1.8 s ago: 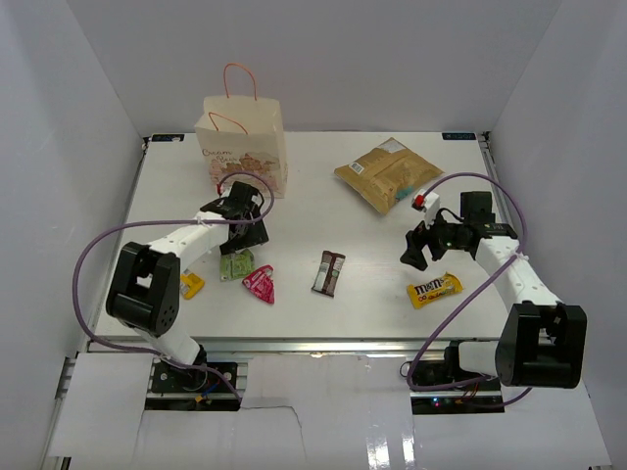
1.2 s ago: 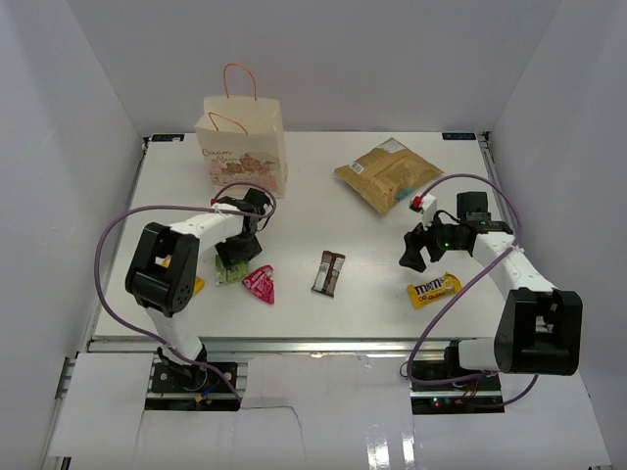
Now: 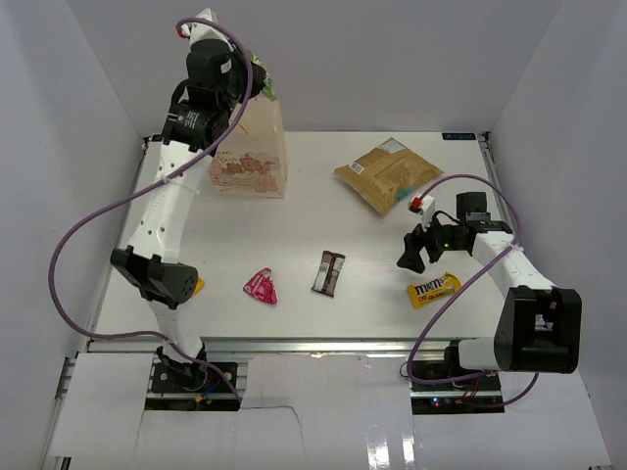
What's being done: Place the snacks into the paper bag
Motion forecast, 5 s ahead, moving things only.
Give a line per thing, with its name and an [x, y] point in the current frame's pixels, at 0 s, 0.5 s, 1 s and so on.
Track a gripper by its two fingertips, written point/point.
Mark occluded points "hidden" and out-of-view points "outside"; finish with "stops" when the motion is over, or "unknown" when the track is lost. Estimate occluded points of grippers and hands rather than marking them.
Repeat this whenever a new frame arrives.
light green snack packet: [260, 77] [246, 105] hidden hidden hidden hidden hidden hidden hidden hidden hidden
dark brown chocolate bar: [328, 273] [328, 273] [328, 273] [328, 273] [328, 272] [330, 267] [308, 182] [276, 97] hidden hidden hidden
pink triangular snack packet: [262, 286] [262, 286] [262, 286] [262, 286] [262, 286] [262, 286] [262, 286] [262, 286] [262, 286] [273, 282] [281, 271]
robot's left gripper: [256, 72]/[260, 70] [234, 103]/[252, 87] [224, 98]/[252, 83] [199, 162]/[231, 155] [209, 226]/[234, 213] [227, 269]/[247, 252] [242, 291]/[260, 271] [244, 302]/[263, 281] [246, 307]/[264, 287] [263, 292]/[275, 281] [269, 272]/[269, 272]
robot's right gripper: [398, 263]/[412, 244] [391, 265]/[403, 245] [350, 260]/[367, 245] [324, 266]/[350, 260] [321, 272]/[341, 268] [334, 264]/[335, 263] [305, 172]/[306, 171] [266, 92]/[267, 91] [257, 110]/[277, 92] [311, 163]/[327, 131] [351, 263]/[356, 235]

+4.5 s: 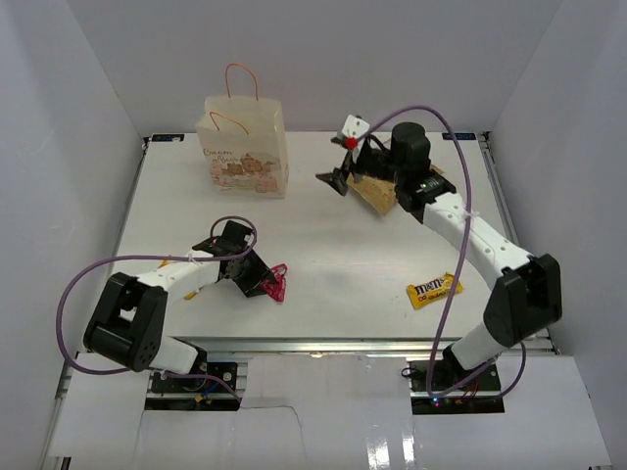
pink triangular snack packet: [273, 282] [281, 270] [281, 270] [282, 267] [288, 225] [301, 140] hidden hidden hidden hidden hidden
light green snack packet: hidden hidden hidden hidden hidden hidden hidden hidden [465, 239] [460, 235] [450, 231]
robot's left gripper: [264, 291]/[274, 281] [269, 271]/[269, 271] [273, 259]/[291, 253] [276, 278]/[287, 278] [288, 242]/[294, 242] [274, 93]/[280, 91] [254, 116]/[272, 109] [259, 109]/[286, 102] [276, 181]/[296, 177] [311, 222]/[328, 217] [328, 232]/[342, 228]
robot's right gripper: [315, 175]/[329, 142] [352, 264]/[357, 236] [358, 267]/[364, 239] [362, 270]/[369, 243] [365, 269]/[372, 242] [367, 266]/[376, 240] [381, 260]/[397, 238] [442, 241]/[473, 233] [453, 246]/[478, 234] [455, 249]/[472, 242] [457, 239]/[458, 238]

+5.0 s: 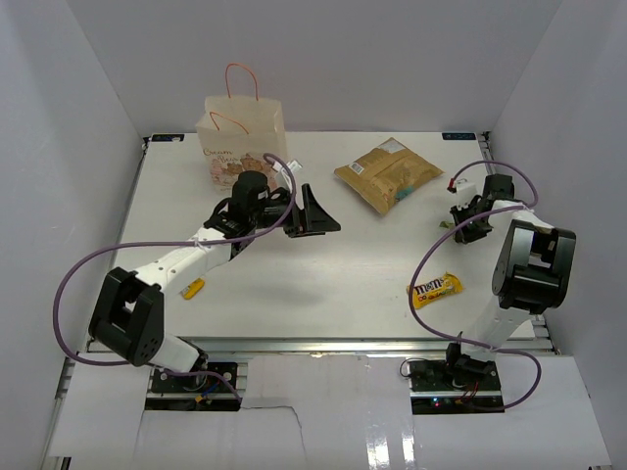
light green snack packet: [455, 229] [405, 247] [387, 242] [380, 234] hidden hidden [355, 232] [265, 97] [266, 105] hidden hidden
robot's left gripper: [326, 231]/[340, 227] [358, 253]/[374, 244] [370, 250]/[385, 239] [373, 253]/[383, 244] [373, 260]/[382, 252] [373, 269]/[376, 266] [354, 252]/[358, 251] [272, 113]/[276, 109] [271, 118]/[274, 114] [265, 112]/[273, 97] [266, 113]/[280, 103]
robot's right gripper: [459, 240]/[460, 239] [413, 241]/[414, 239] [387, 247]/[388, 245] [384, 242]/[385, 240] [381, 248]/[382, 245] [375, 260]/[375, 254] [378, 263]/[381, 237] [391, 265]/[401, 242] [392, 267]/[402, 244] [391, 271]/[404, 246] [418, 298]/[414, 272]

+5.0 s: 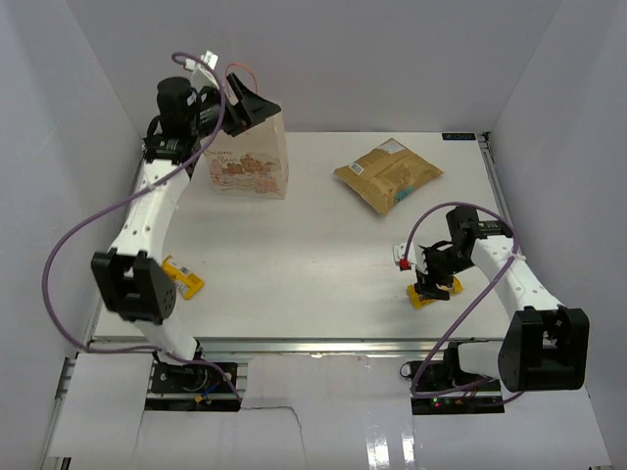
yellow M&M's packet: [434, 290] [436, 285] [410, 267] [390, 258] [387, 255] [382, 253] [353, 222] [297, 99] [254, 94] hidden hidden
robot's left gripper: [265, 118]/[280, 108] [291, 203]/[306, 203] [340, 242]/[355, 235] [365, 241]/[377, 235] [375, 239]/[380, 236] [380, 239]/[380, 239] [346, 216]/[346, 216] [286, 81]/[286, 81] [248, 84]/[248, 84] [222, 87]/[238, 72] [168, 240]/[177, 217]
robot's right gripper: [420, 298]/[416, 273] [428, 290]/[426, 282] [399, 265]/[399, 264] [380, 252]/[380, 251] [377, 246]/[377, 244] [376, 246]/[379, 241] [376, 242]/[384, 224] [383, 245]/[392, 225] [384, 246]/[393, 227] [382, 248]/[391, 229] [372, 250]/[384, 235]

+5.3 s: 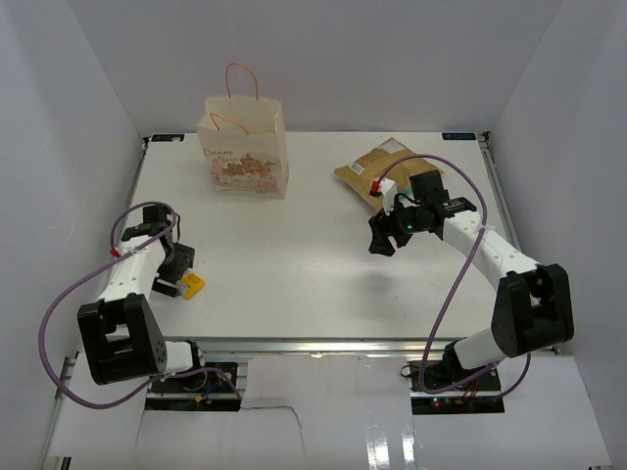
yellow candy packet with barcode: [181, 277] [188, 271] [246, 259] [320, 257] [337, 258] [332, 220] [276, 97] hidden hidden hidden hidden
robot's left gripper: [177, 294]/[188, 268] [189, 288]/[192, 282] [250, 246]/[253, 244] [330, 277]/[333, 277] [336, 275]/[338, 275] [303, 242]/[323, 246] [267, 250]/[293, 252] [259, 252]/[285, 251] [285, 243]/[310, 240] [345, 211]/[363, 194] [361, 198]/[373, 178]
robot's right gripper: [370, 250]/[382, 235] [370, 253]/[382, 238] [361, 263]/[364, 246] [337, 238]/[351, 231] [335, 247]/[339, 246] [328, 199]/[330, 196] [272, 91]/[275, 87] [242, 113]/[264, 89] [333, 116]/[354, 93] [408, 214]/[434, 206] [417, 229]/[439, 219]

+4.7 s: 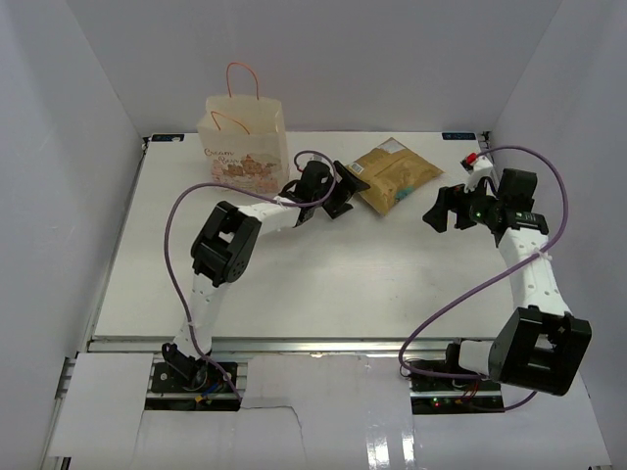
large tan snack pouch: [389, 173] [390, 174] [391, 170] [371, 157] [353, 149] [340, 103] [303, 53] [258, 48] [252, 55] [235, 67] [228, 72]
robot's left gripper: [352, 205]/[368, 187] [362, 197]/[371, 181] [370, 181]/[370, 180] [359, 167]/[361, 167] [340, 156]/[342, 158] [323, 114]/[325, 116] [279, 55]/[281, 57] [219, 54]/[221, 56] [216, 48]/[218, 51] [200, 60]/[203, 63] [194, 65]/[196, 67]
robot's right gripper: [423, 217]/[449, 209] [416, 230]/[437, 219] [415, 230]/[433, 219] [418, 223]/[437, 209] [418, 219]/[437, 204] [418, 218]/[437, 203] [417, 218]/[436, 202] [416, 218]/[433, 205] stops

